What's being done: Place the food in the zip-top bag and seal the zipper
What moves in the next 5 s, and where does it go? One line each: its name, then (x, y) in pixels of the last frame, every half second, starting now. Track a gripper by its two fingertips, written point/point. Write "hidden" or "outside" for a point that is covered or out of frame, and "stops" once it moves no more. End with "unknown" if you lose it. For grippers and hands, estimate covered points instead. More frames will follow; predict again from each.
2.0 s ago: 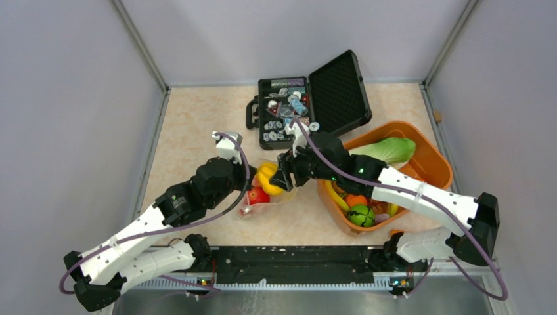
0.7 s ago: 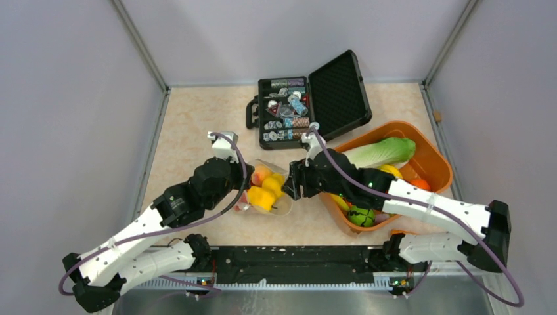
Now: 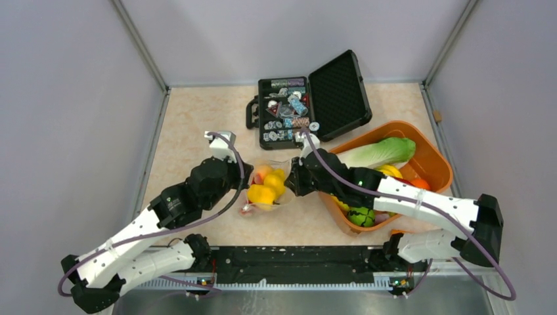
clear zip-top bag: (265, 186) (243, 178) (234, 182) (246, 188) (251, 190) (261, 192) (258, 180) (246, 180) (239, 183) (226, 175) (232, 177)
yellow bell pepper: (261, 195) (241, 195) (230, 199) (241, 201) (245, 202) (258, 203) (255, 192) (238, 194) (229, 199) (214, 192) (221, 194)
yellow lemon: (274, 183) (251, 173) (236, 175) (247, 181) (252, 182) (264, 183) (266, 172) (254, 174) (246, 174) (233, 166) (240, 168)
red apple: (251, 204) (251, 200) hidden (226, 204) (228, 203) (236, 203) (245, 189) (251, 190) (246, 191) (227, 181) (235, 183)
peach: (263, 175) hidden hidden hidden (243, 180) hidden (259, 163) (262, 178) (257, 182) (229, 164) (248, 179)
robot's left gripper: (252, 166)/(252, 166) (217, 158)/(217, 158) (211, 163)/(211, 163) (240, 179)/(240, 179) (241, 173)/(241, 173) (263, 180)/(263, 180) (240, 156)/(240, 156) (220, 158)/(220, 158) (214, 163)/(214, 163) (208, 155)/(208, 155) (207, 157)/(207, 157)
robot's right gripper: (285, 182)/(285, 182) (241, 149)/(242, 148) (244, 170)/(244, 170) (267, 179)/(269, 178) (268, 179)/(273, 177) (292, 187)/(292, 187) (276, 164)/(277, 164) (252, 166)/(252, 166) (243, 167)/(243, 167) (242, 161)/(243, 161) (242, 161)/(243, 161)

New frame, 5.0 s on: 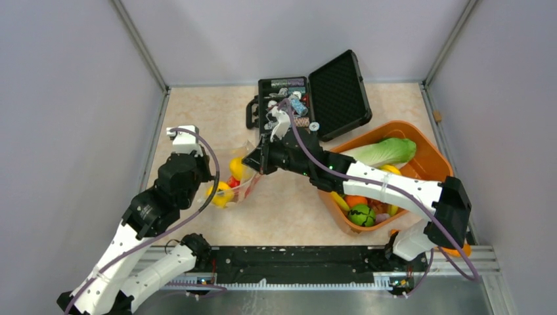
yellow lemon: (240, 168) (244, 167) (241, 170) (237, 173) (232, 176) (236, 175) (241, 173) stops
red apple: (235, 183) (241, 184) (237, 187) (231, 190) (225, 193) (227, 192) (231, 189) stops
robot's left gripper: (207, 157)/(207, 157) (206, 156)/(206, 156) (206, 156)/(206, 156) (205, 156)/(205, 156) (217, 165)/(217, 165) (230, 165)/(230, 165) stops
robot's right gripper: (242, 161)/(243, 160) (241, 161)/(242, 161) (242, 162)/(243, 162) (239, 163)/(240, 163) (249, 167)/(262, 162) (341, 154)/(360, 158) (352, 168)/(370, 171) (335, 183)/(357, 185) (343, 178)/(355, 180) (350, 176)/(358, 177) (341, 180)/(364, 183)

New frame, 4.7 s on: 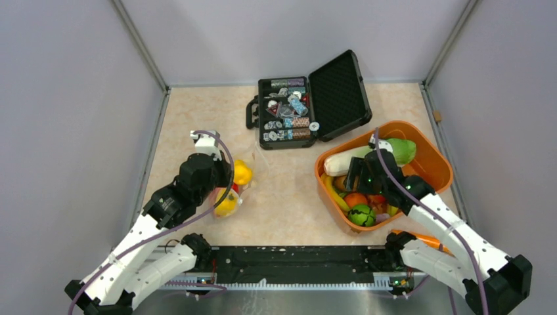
clear zip-top bag: (234, 184) (234, 184) (234, 184) (234, 184) (240, 186) (248, 187) stops
yellow bell pepper: (225, 203) (225, 203) (225, 203) (225, 203) (231, 203) (237, 204) (236, 203) (232, 200) stops
yellow lemon: (242, 173) (242, 173) (242, 174) (243, 174) (252, 177) (263, 180) stops
red apple: (231, 189) (231, 189) (231, 189) (231, 189) (240, 190) (249, 192) (245, 188) stops
brown kiwi: (344, 184) (338, 178) (333, 173) (327, 168) (294, 172) (256, 177) (252, 187) (252, 198) stops
robot's left gripper: (232, 166)/(232, 166) (232, 166)/(232, 166) (231, 167)/(231, 167) (232, 167)/(232, 167) (239, 170)/(239, 170) (244, 169)/(244, 169) (240, 168)/(240, 168) stops
robot's right gripper: (345, 182)/(365, 184) (340, 181)/(358, 183) (350, 176)/(365, 178) (334, 172)/(346, 170) (283, 176)/(294, 171) (253, 182)/(266, 175) (247, 180)/(265, 170) (263, 172)/(281, 162) (282, 182)/(297, 176) (316, 172)/(333, 170) (358, 181)/(379, 186)

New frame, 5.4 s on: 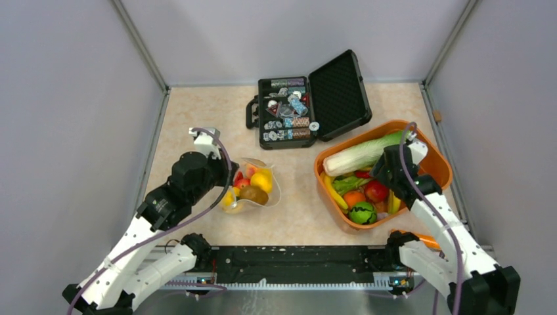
robot's right gripper: (375, 170)/(391, 179) (385, 158)/(395, 164) (392, 148)/(397, 151) (394, 151)/(409, 160) (380, 138)/(399, 148) (371, 140)/(383, 148) (390, 143)/(391, 143) (372, 144)/(388, 159) (378, 143)/(378, 144) (392, 146)/(392, 147) (393, 158)/(406, 167)

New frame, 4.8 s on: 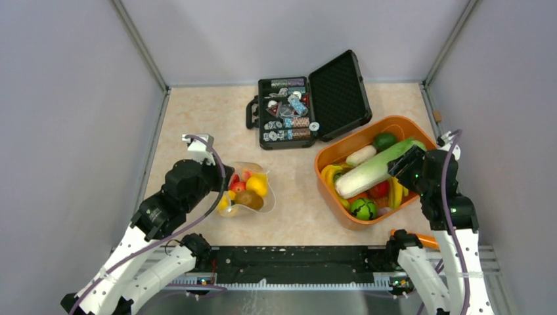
napa cabbage: (379, 168) (368, 159) (363, 153) (361, 151) stops
robot's right gripper: (390, 163)/(403, 171) (395, 119)/(407, 126) (408, 144)/(411, 147) (396, 151)/(400, 153) (386, 144)/(395, 153) (397, 150)/(407, 159) (393, 149)/(394, 151) (405, 138)/(406, 139) (393, 143)/(407, 152) (384, 157)/(397, 165) (370, 184)/(391, 193)

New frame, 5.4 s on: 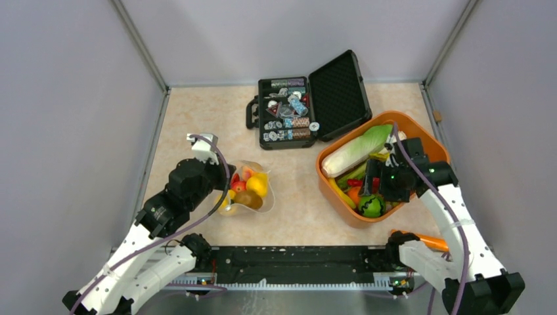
small green watermelon: (371, 205) (369, 198) (371, 180) (362, 166) (296, 180) (259, 184) (248, 179) (241, 180) stops
robot's left gripper: (235, 167)/(235, 167) (234, 167)/(234, 167) (234, 168)/(234, 168) (233, 168)/(233, 168) (235, 168)/(235, 168) (235, 169)/(235, 169) (233, 167)/(233, 167) (232, 167)/(232, 167) (231, 167)/(231, 167) (232, 167)/(232, 167) (214, 157)/(240, 162)
robot's right gripper: (360, 194)/(384, 199) (360, 201)/(378, 202) (366, 177)/(383, 181) (362, 158)/(376, 163) (294, 173)/(305, 170) (250, 183)/(263, 174) (238, 178)/(255, 166) (235, 178)/(256, 161) (263, 187)/(282, 179) (272, 193)/(273, 193) (285, 168)/(286, 167)

